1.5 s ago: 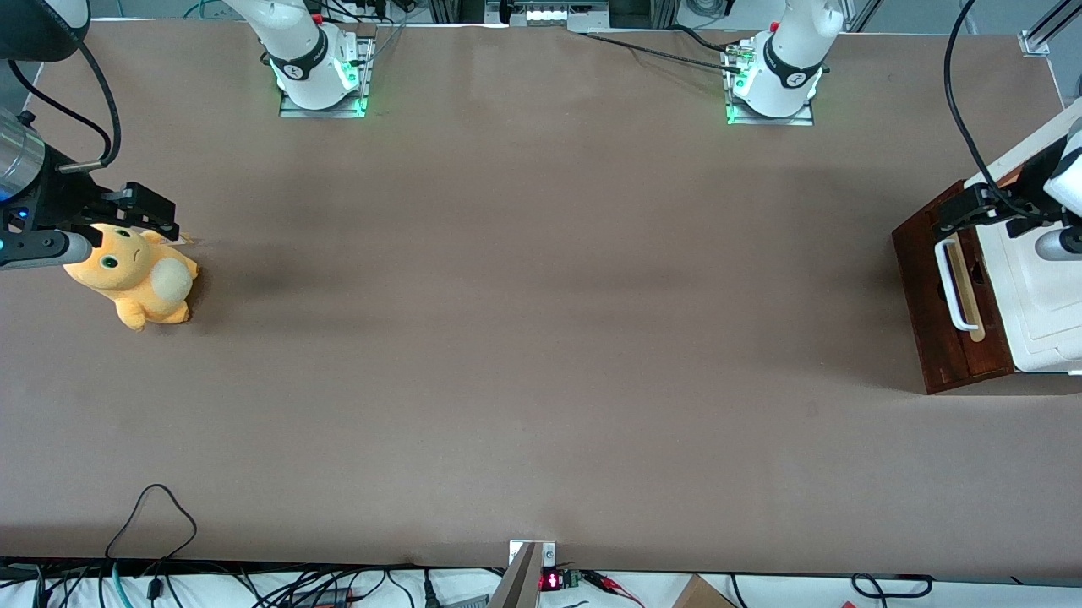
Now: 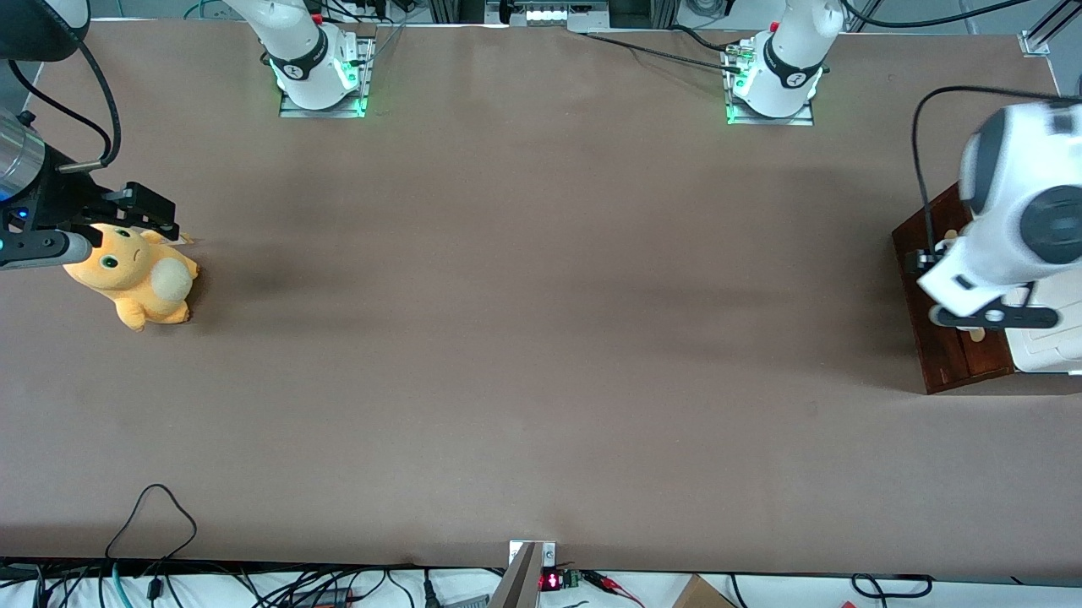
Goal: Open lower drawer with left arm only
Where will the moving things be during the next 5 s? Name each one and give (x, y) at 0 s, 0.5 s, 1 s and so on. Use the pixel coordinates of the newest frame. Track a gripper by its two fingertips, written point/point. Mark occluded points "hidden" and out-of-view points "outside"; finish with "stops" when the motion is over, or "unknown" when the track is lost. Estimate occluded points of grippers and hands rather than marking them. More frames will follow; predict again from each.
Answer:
gripper: (927, 267)/(997, 266) (890, 268)/(951, 267) (901, 267)/(953, 266) (901, 271)/(946, 269) (907, 279)/(948, 279) (908, 280)/(949, 277) (907, 280)/(948, 277) (914, 282)/(954, 280) (920, 280)/(960, 277) (924, 280)/(962, 278) (932, 280)/(970, 277)

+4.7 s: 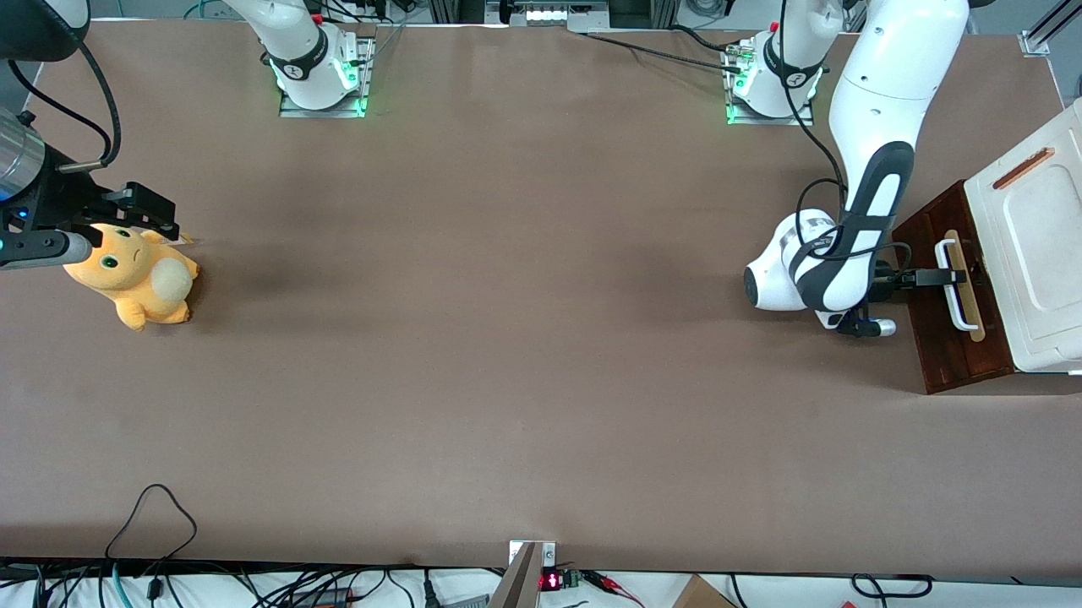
gripper: (928, 280)/(966, 277) (934, 280)/(972, 277) (941, 278)/(976, 275) (949, 278)/(975, 275) stops

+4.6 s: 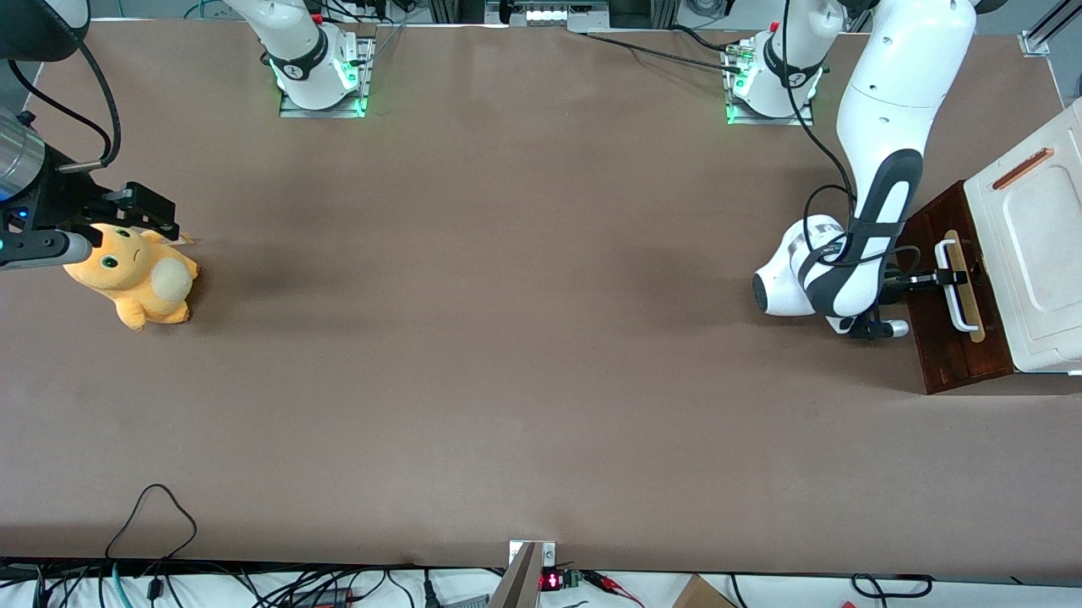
dark wooden drawer with white handle: (987, 282) (981, 282) (969, 282) (961, 282) (954, 282) (949, 282) stops
gripper: (959, 279)/(968, 277) (950, 280)/(959, 278) (936, 278)/(944, 276) (926, 277)/(933, 276) (913, 277)/(921, 275) (906, 276)/(914, 274) (898, 275)/(906, 273) (889, 269)/(898, 266) (855, 263)/(886, 253) (860, 281)/(905, 271) (877, 281)/(938, 268)

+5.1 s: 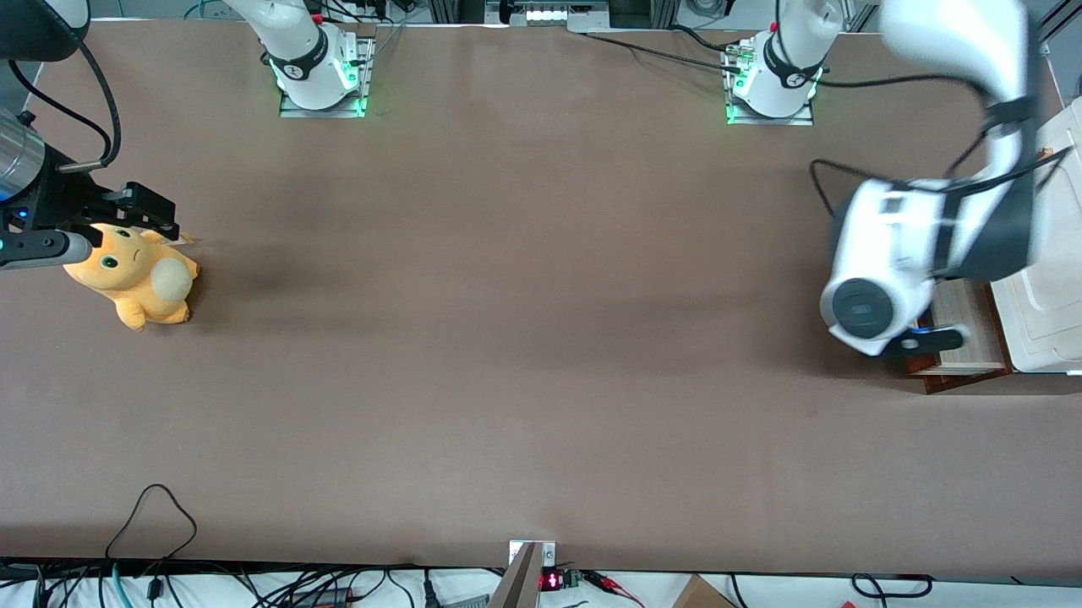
gripper: (882, 280)/(946, 266) (932, 277)/(1003, 262) (949, 267)/(1015, 249) (953, 263)/(1020, 248) (965, 243)/(1037, 239) (961, 213)/(1035, 214) (942, 224)/(1011, 225) (934, 215)/(1004, 217) stops

